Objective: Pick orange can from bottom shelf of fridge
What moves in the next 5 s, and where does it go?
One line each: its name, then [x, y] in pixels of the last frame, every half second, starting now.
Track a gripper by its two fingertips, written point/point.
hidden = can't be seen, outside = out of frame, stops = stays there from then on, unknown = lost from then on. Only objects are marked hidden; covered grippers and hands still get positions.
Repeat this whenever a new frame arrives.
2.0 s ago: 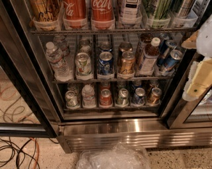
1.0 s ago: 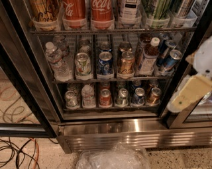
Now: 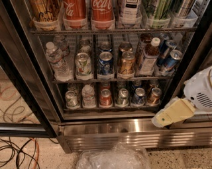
robot gripper: [154, 122]/[185, 83] [148, 124]/[182, 92] [139, 133]/[176, 113] [138, 124]/[175, 109] [137, 121]/[173, 108] [137, 120]/[173, 110] [137, 120]/[172, 114] [134, 119]/[169, 115] [134, 119]/[169, 115] [132, 116]/[165, 114] [133, 113]/[164, 114]

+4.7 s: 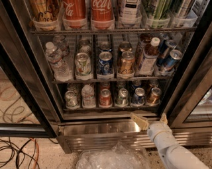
robot gripper: [131, 115]/[164, 114] [134, 112]/[163, 114] [136, 110]/[162, 113] [138, 108]/[162, 113] [140, 108]/[163, 112] [142, 108]/[165, 111] [143, 107]/[164, 108] [145, 105]/[162, 106] [146, 102]/[163, 103] [146, 98]/[163, 99] [146, 95]/[162, 95]

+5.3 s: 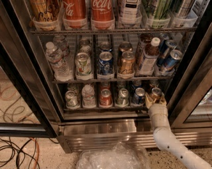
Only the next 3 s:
orange can: [154, 96] [155, 95] [155, 95] [156, 94] [159, 93] [160, 99] [162, 105]
robot gripper: [146, 93]/[163, 93] [147, 93]/[163, 93] [147, 93]/[163, 93] [148, 92]/[164, 93] [150, 90]/[167, 91] [150, 96]/[168, 98] [151, 103]/[170, 105]

